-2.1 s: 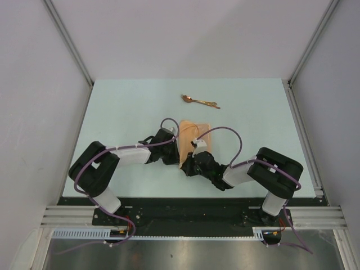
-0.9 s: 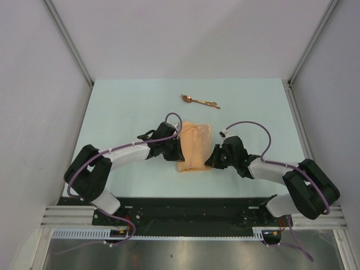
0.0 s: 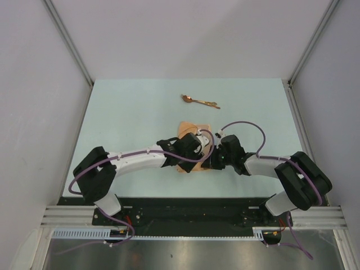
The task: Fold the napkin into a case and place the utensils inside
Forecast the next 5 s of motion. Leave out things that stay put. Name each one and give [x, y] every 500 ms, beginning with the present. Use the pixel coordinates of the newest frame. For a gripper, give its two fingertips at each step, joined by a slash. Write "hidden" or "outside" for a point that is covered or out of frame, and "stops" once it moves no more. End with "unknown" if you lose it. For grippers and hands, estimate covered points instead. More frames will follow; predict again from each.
robot's left gripper: [186, 161]/[192, 167] [183, 164]/[188, 169] [187, 164]/[187, 164] [200, 162]/[200, 162] [200, 165]/[201, 166] [198, 165]/[203, 168] [199, 164]/[199, 164] [190, 166]/[190, 166] stops
robot's right gripper: [202, 166]/[203, 166] [201, 165]/[203, 166] [200, 166]/[202, 166] [199, 166]/[200, 166] [203, 166]/[204, 167] [206, 167]/[207, 167] [205, 166]/[206, 167] [204, 166]/[205, 166] [203, 160]/[204, 160] [198, 137]/[201, 138] [193, 132]/[198, 133]

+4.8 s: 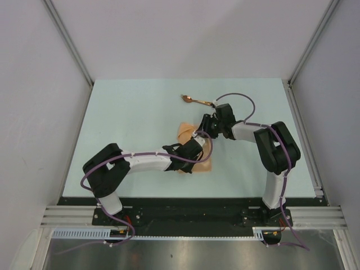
robot's left gripper: [189, 167]/[189, 167] [189, 167]/[189, 167] [188, 167]/[189, 167] [180, 145]/[186, 146] [180, 140]/[184, 139] [196, 135]/[203, 135] [203, 140]/[211, 140] [202, 143]/[209, 143] [206, 143]/[206, 143] [202, 146]/[202, 146] [199, 145]/[212, 147]
robot's right gripper: [195, 134]/[200, 135] [194, 131]/[195, 131] [189, 129]/[190, 129] [188, 125]/[192, 127] [191, 127]/[199, 129] [203, 143]/[214, 146] [222, 148]/[232, 153] [226, 154]/[237, 159] [223, 156]/[235, 160] [217, 154]/[229, 159] [213, 135]/[224, 140]

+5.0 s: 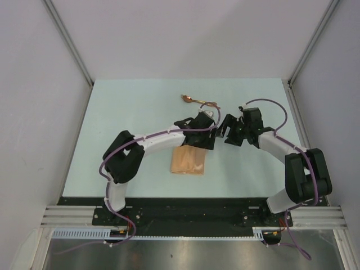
robot's left gripper: [200, 145]/[213, 147] [204, 150]/[213, 155] [202, 151]/[209, 154] [203, 151]/[203, 151] [197, 152]/[197, 152] [195, 152]/[199, 154] [190, 159]/[202, 166] [188, 168]/[195, 172] [190, 168]/[190, 168] [192, 169]/[192, 169] [197, 172]/[197, 172]
robot's right gripper: [214, 135]/[225, 141] [230, 139]/[241, 147] [229, 143]/[240, 150] [226, 145]/[236, 151] [213, 143]/[223, 150] [202, 141]/[212, 148] [206, 141]/[215, 148] [206, 144]/[216, 151] [202, 146]/[212, 153] [194, 144]/[203, 151] [200, 144]/[203, 146]

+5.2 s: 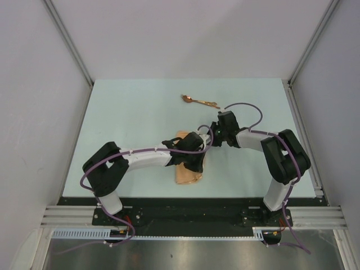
orange napkin: [190, 157] [198, 158] [195, 160] [191, 161] [189, 161] [188, 161] [187, 162] stops
robot's left gripper: [202, 171]/[202, 171] [211, 170]/[211, 170] [205, 174]/[205, 174] [201, 175]/[201, 175] [194, 177]/[196, 178] [182, 170]/[193, 174] [167, 157]/[171, 156] [177, 154]/[177, 154] [178, 154]/[178, 154] [163, 143]/[169, 141] [171, 129]/[179, 127]
robot's right gripper: [202, 142]/[202, 142] [210, 141]/[210, 141] [199, 142]/[199, 142] [192, 145]/[192, 145] [187, 148]/[187, 148] [185, 147]/[185, 147] [184, 147]/[184, 147] [183, 148]/[183, 148] [179, 149]/[179, 149] [173, 151]/[179, 151] [170, 154]/[177, 153]

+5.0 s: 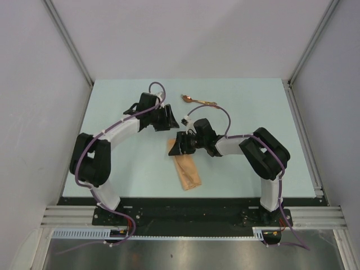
robot's left gripper: [170, 129]/[178, 127] [173, 139]/[180, 137] [176, 138]/[183, 137] [182, 139]/[191, 141] [185, 141]/[194, 146] [183, 145]/[190, 148] [181, 143]/[182, 143] [176, 144]/[176, 144] stops
robot's right gripper: [169, 154]/[176, 153] [177, 157]/[182, 157] [182, 158]/[185, 158] [187, 161]/[187, 161] [198, 158]/[198, 158] [194, 167]/[194, 167] [190, 170]/[190, 170] [185, 176]/[185, 176] [187, 171]/[187, 171] [188, 176]/[190, 176] [182, 176]/[185, 175]

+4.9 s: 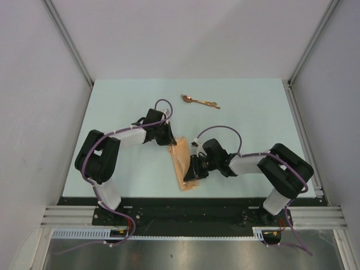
robot's left gripper: [176, 144]/[176, 144] [177, 143]/[177, 143] [178, 144]/[178, 144] [178, 146]/[178, 146] [177, 145]/[177, 145] [177, 145]/[177, 145] [176, 145]/[176, 145] [170, 147]/[176, 140] [162, 138]/[164, 138] [164, 148]/[169, 148] [166, 148]/[170, 148]
robot's right gripper: [184, 180]/[186, 180] [173, 151]/[180, 148] [175, 152]/[180, 149] [175, 150]/[180, 147] [173, 151]/[177, 148] [173, 150]/[177, 148] [174, 148]/[175, 148] [174, 148]/[174, 148] [176, 146]/[176, 146] stops

